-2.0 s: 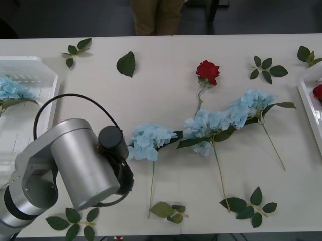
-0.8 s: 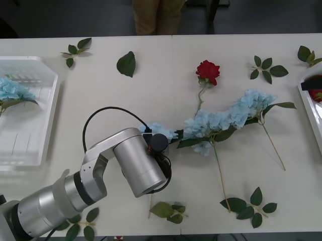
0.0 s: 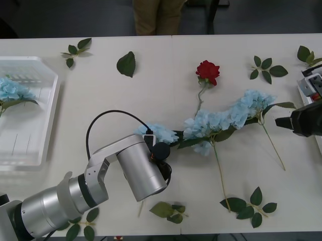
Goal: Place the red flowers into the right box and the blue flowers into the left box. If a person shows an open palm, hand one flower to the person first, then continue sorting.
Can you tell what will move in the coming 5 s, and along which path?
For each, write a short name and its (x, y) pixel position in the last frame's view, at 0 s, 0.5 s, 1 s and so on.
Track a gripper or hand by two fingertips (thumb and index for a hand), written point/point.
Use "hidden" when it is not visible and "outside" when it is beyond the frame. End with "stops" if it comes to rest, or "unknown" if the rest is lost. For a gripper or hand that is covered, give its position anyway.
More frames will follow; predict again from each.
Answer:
blue hydrangea: (154, 150) (137, 141) (90, 115) (35, 84) (4, 72) (8, 88) (11, 100) stops
blue hydrangea: (257, 115) (257, 115) (255, 115) (254, 116) (244, 102) (223, 68) (191, 39) (144, 32) (131, 30) (139, 19) (146, 5)
robot's left gripper: (153, 172)/(150, 172) (143, 168)/(142, 168) (79, 131)/(78, 131) outside outside outside (2, 127)/outside outside (5, 95)/(1, 87) (77, 95)/(80, 76) (144, 95)/(142, 84)
robot's right gripper: (280, 122)/(303, 112) (279, 141)/(302, 129) (256, 137)/(276, 125) (251, 131)/(264, 124) (256, 127)/(256, 126) (244, 94)/(244, 94) (189, 53)/(189, 53) (148, 49)/(148, 49) (137, 52)/(137, 51) (139, 35)/(140, 35) (139, 16)/(139, 16)

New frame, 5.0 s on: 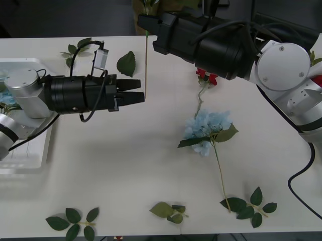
blue hydrangea: (146, 5) (146, 4) (146, 4) (147, 4) (147, 4) (120, 18) (74, 41) (29, 64) hidden hidden (1, 86)
robot's left gripper: (144, 95)/(142, 84) (163, 87)/(162, 76) (169, 76)/(167, 67) (173, 67)/(172, 63) (172, 63)/(172, 63) (172, 63)/(172, 63) (102, 91)/(102, 91) outside outside outside outside
robot's right gripper: (139, 16)/(139, 16) (139, 15)/(139, 15) (139, 15)/(140, 15) (140, 15)/(140, 15) (137, 17)/(146, 15) (179, 33)/(190, 33) (230, 94)/(240, 87) (224, 116)/(239, 110) (217, 122)/(233, 113) (217, 144)/(234, 134) (209, 164)/(225, 153)

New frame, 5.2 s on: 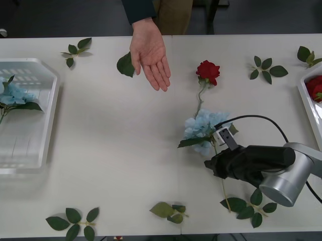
blue hydrangea: (1, 86) (2, 78) (6, 83) (6, 83) (7, 85) (7, 87) (8, 90) (17, 102) (21, 114) stops
blue hydrangea: (209, 139) (205, 141) (216, 104) (181, 23) (174, 17) (166, 11) (161, 6) (127, 7) (110, 17) (100, 9) (100, 8)
green leaf sprig: (249, 207) (256, 206) stops
hand on the left: (138, 74)/(157, 90) (138, 73)/(158, 89) (132, 73)/(149, 88) (140, 69)/(149, 86) (151, 52)/(156, 75) (163, 35)/(163, 64) (162, 18)/(160, 46) outside outside outside outside
robot's left gripper: outside outside outside outside outside outside outside outside outside (6, 160)/outside outside
robot's right gripper: (206, 163)/(220, 154) (208, 154)/(209, 153) (221, 122)/(221, 122) (178, 37)/(179, 37) outside outside (157, 3)/(190, 1) (198, 73)/(224, 69) (195, 87)/(217, 91) (194, 83)/(216, 87) (188, 96)/(211, 93)

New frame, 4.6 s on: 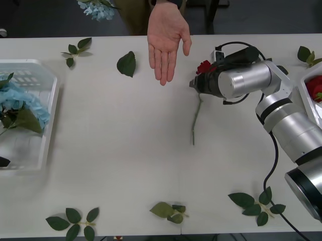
red rose: (204, 90) (204, 90) (204, 90) (204, 88) (214, 81) (220, 63) (198, 34) (187, 28) (180, 22) (176, 15) (173, 10)
hand on the right: (186, 55)/(170, 81) (182, 57)/(165, 80) (186, 59)/(169, 82) (186, 62)/(169, 84) (185, 63)/(168, 84) (184, 60)/(171, 84) (179, 54)/(177, 84) (173, 61)/(171, 78) (165, 59)/(164, 69) (157, 49)/(155, 58) (150, 42)/(148, 50)
robot's left gripper: (7, 162)/outside (2, 146)/outside (60, 128)/(54, 107) (111, 131)/(107, 110) (146, 130)/(141, 108) stops
robot's right gripper: (192, 84)/(214, 87) (188, 97)/(211, 94) (195, 98)/(205, 96) (200, 97)/(200, 97) (202, 85)/(202, 85) (228, 83)/(228, 83) (190, 33)/(190, 33) (178, 29)/(178, 29) (174, 31)/(182, 27) (164, 40)/(196, 23) (218, 74)/(246, 56)

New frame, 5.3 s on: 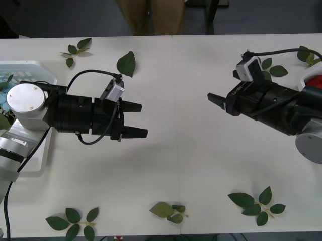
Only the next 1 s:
robot's right gripper: (208, 95)/(230, 75) (200, 102)/(217, 87) (210, 118)/(214, 98)

